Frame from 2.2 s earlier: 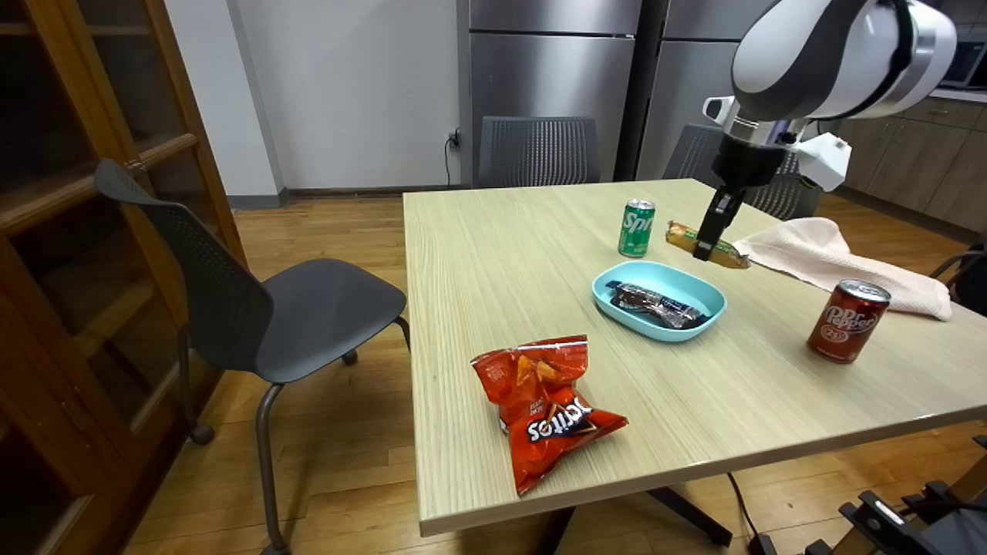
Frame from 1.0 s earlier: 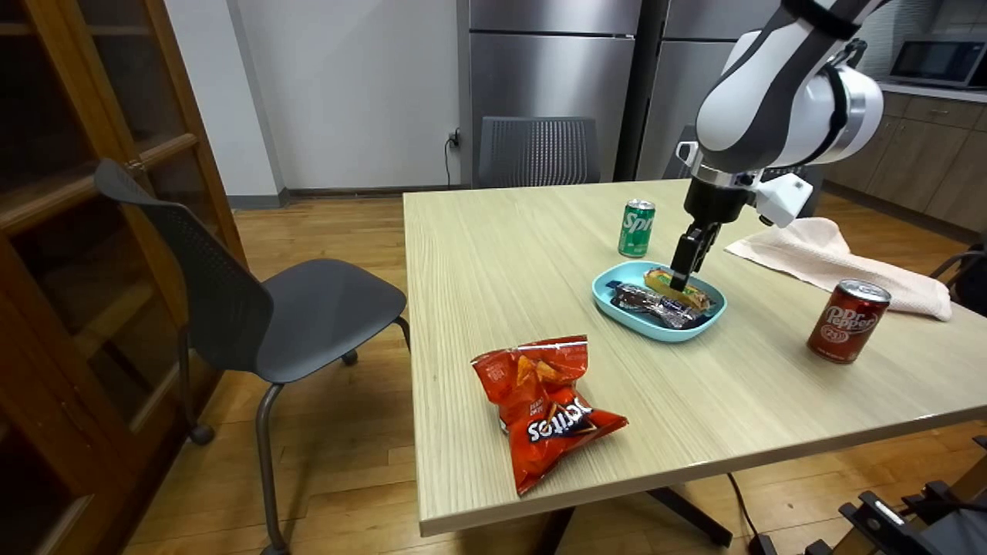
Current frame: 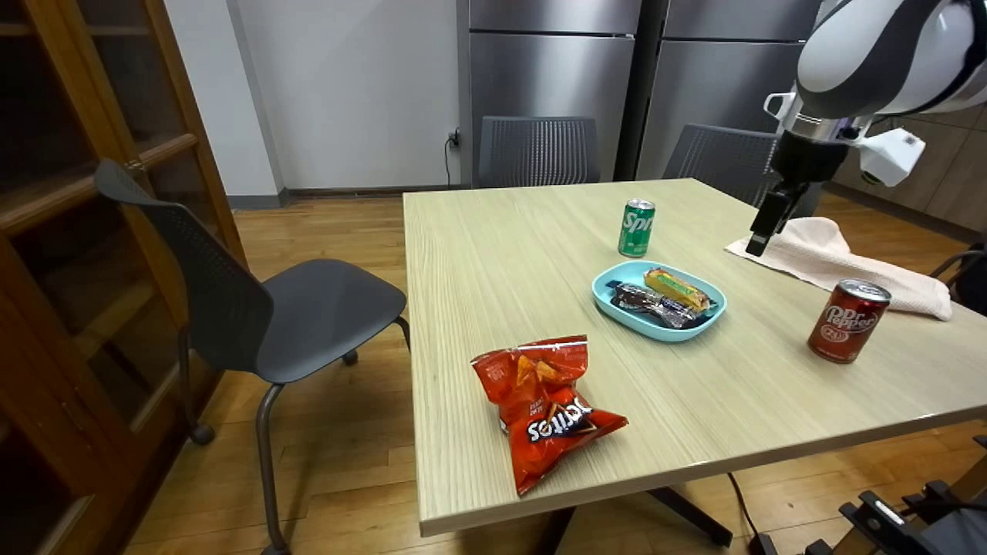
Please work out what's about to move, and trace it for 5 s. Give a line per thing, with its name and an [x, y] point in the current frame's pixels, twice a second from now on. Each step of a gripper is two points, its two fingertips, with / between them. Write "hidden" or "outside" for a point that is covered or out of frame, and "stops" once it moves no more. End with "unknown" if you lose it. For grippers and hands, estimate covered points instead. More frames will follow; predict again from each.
gripper: [771, 231]/[755, 254] [832, 223]/[808, 243] [856, 226]/[826, 244] [867, 242]/[833, 261] [864, 259]/[828, 278] [866, 276]/[831, 295] [867, 276]/[833, 296] [867, 268]/[832, 288] [870, 264]/[836, 284] [864, 267]/[832, 288] [860, 279]/[830, 301]

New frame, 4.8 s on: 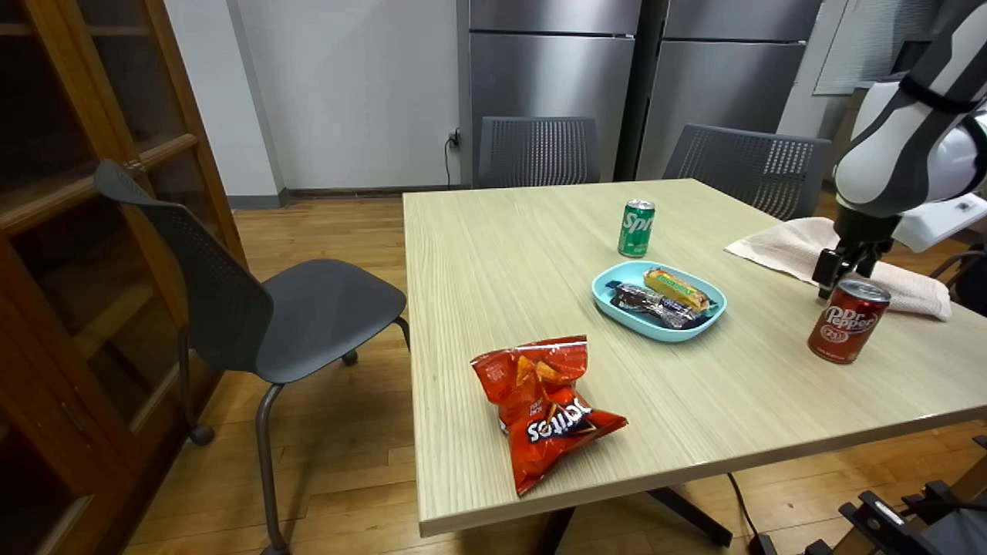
pale pink towel: [834, 265] [834, 265] [834, 265] [834, 265] [833, 265] [833, 265] [832, 262] [832, 259] [830, 255] [820, 251] [803, 251]
gripper: [860, 275]/[829, 297] [862, 279]/[832, 301] [872, 277]/[841, 299] [876, 275]/[844, 297] [869, 281]/[847, 298] [855, 290]/[852, 292] [857, 288]/[856, 289] [863, 270]/[862, 271] [868, 248]/[867, 249] [846, 239]/[845, 240] [815, 234]/[814, 235]

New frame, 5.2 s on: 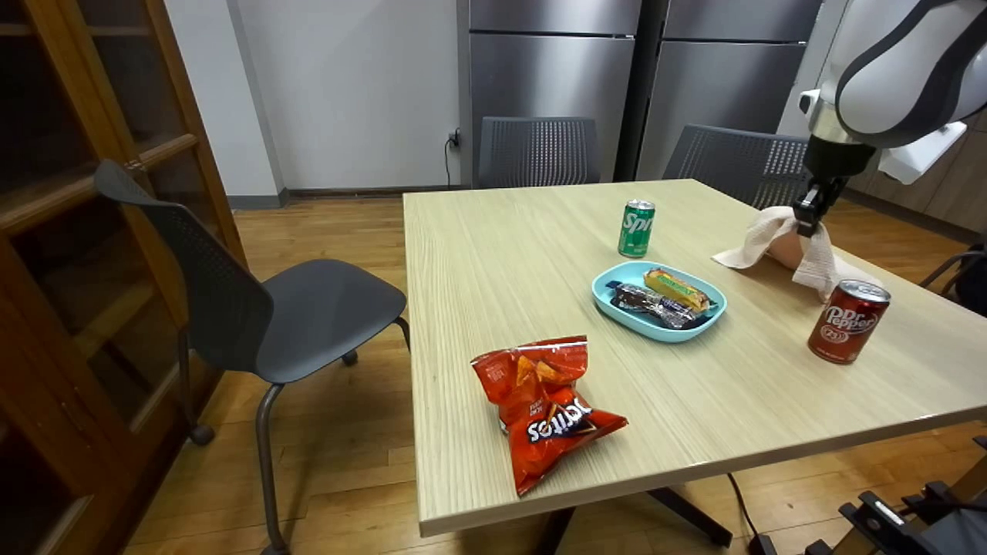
pale pink towel: [796, 251] [771, 261] [746, 271] [714, 272] [694, 275] [694, 281] [691, 287] [686, 291] [683, 298] [682, 307] [680, 310]
gripper: [807, 232]/[806, 233] [777, 236]/[776, 237] [735, 240]/[734, 242] [689, 242]/[689, 244] [670, 254]/[670, 255] [684, 265]/[684, 267] [674, 269]/[674, 271] [666, 274]/[667, 276] [659, 281]/[660, 283] [659, 266]/[665, 292] [683, 229]/[695, 272]

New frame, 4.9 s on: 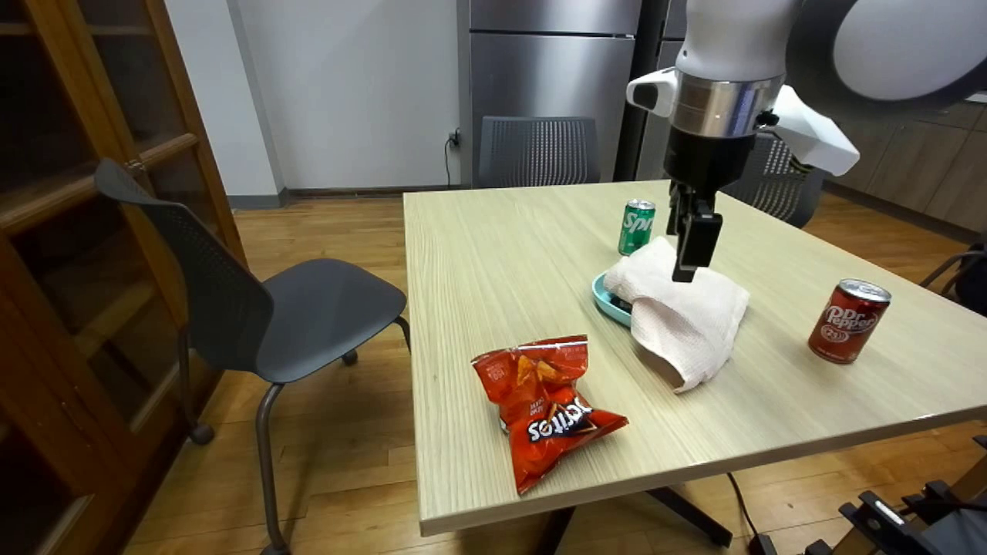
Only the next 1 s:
gripper: [671, 235]/[681, 277] [724, 219]/[735, 257] [764, 220]/[768, 247]

